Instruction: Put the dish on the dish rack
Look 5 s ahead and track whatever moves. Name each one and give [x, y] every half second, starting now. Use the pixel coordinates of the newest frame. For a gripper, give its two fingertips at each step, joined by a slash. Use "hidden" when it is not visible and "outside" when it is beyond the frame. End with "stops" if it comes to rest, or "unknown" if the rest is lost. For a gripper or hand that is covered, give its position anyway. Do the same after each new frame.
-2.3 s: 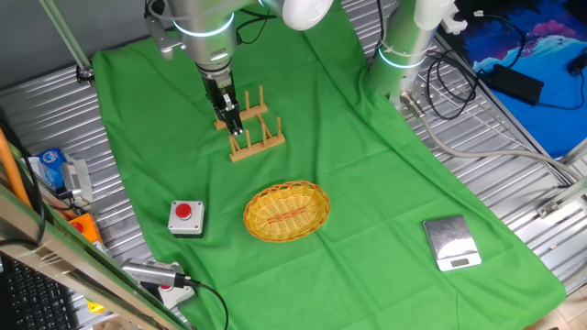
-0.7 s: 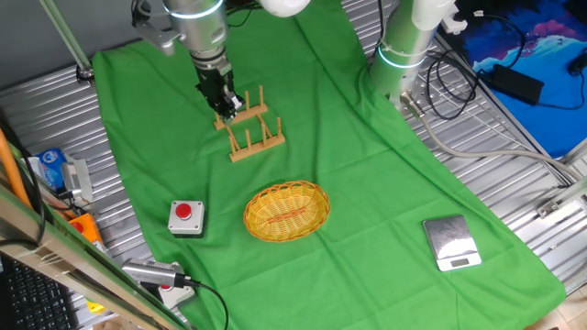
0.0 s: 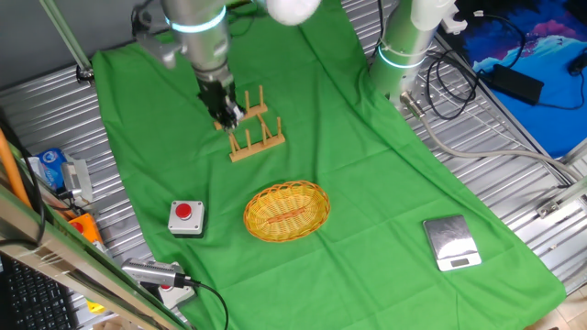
gripper: [229, 132]/[229, 132] [238, 159]/[238, 159] [248, 171]/[248, 171] [247, 172]/[247, 172] [249, 173]/[249, 173] [265, 203]/[265, 203] [283, 225]/[283, 225] [288, 227]/[288, 227] stops

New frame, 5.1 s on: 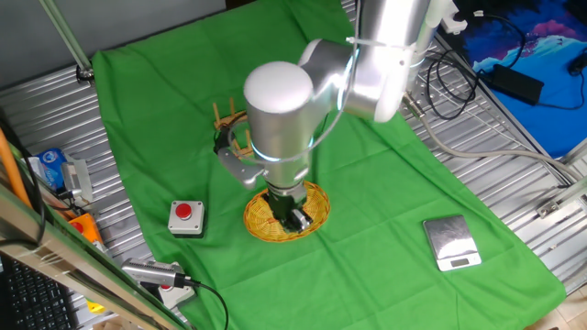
gripper: [288, 230]/[288, 230] [291, 239]/[291, 239] [294, 232]/[294, 232] [295, 218]/[295, 218] [297, 214]/[297, 214] [295, 231]/[295, 231] [296, 235]/[294, 232] [302, 245]/[288, 229] [302, 247]/[287, 228] [302, 247]/[288, 228] [300, 242]/[291, 229]

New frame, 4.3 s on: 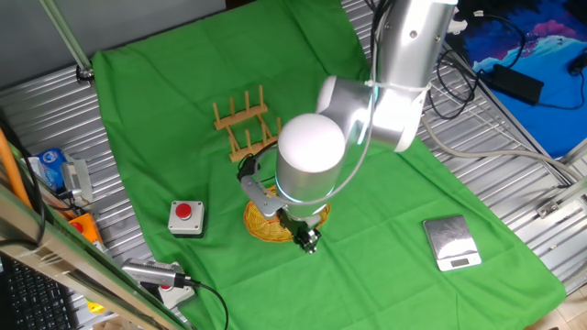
yellow oval wicker dish: [287, 211] [287, 211] [286, 211] [285, 210] [277, 206] [276, 205] [278, 201] [280, 193] [275, 189] [271, 184] [272, 182]
gripper: [303, 246]/[288, 227] [301, 245]/[289, 229] [300, 242]/[291, 229] [300, 237]/[291, 225] [295, 228]/[294, 227] [294, 222]/[294, 222] [298, 212]/[297, 211] [299, 192]/[299, 191] [290, 187]/[289, 187] stops

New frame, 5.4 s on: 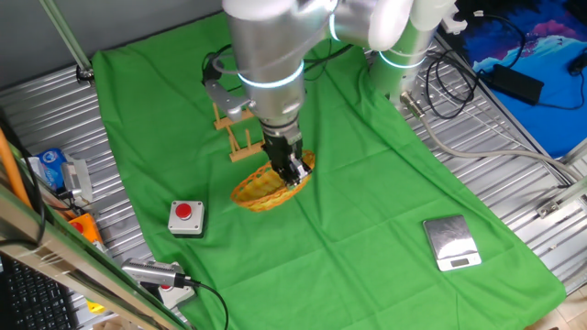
yellow oval wicker dish: [274, 181] [277, 153] [282, 127] [280, 118] [275, 112] [275, 110] [274, 110] [272, 109] stops
gripper: [291, 185]/[290, 185] [293, 151]/[293, 151] [296, 122]/[295, 122] [292, 110]/[291, 110] [286, 100]/[285, 100] stops

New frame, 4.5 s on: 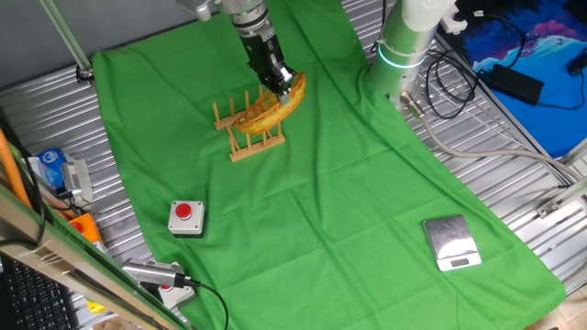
yellow oval wicker dish: [271, 106] [272, 106] [273, 105] [275, 104] [278, 101] [281, 99] [279, 95] [275, 91] [273, 90] [271, 92] [269, 94]
gripper: [283, 101]/[283, 100] [284, 101]/[283, 100] [285, 97]/[284, 97] [285, 92]/[284, 92] [285, 88]/[284, 89] [285, 82]/[284, 82] [282, 71]/[282, 71] [277, 67]/[277, 67] [275, 65]/[275, 66] [274, 67]/[273, 68] [270, 70]/[270, 70]

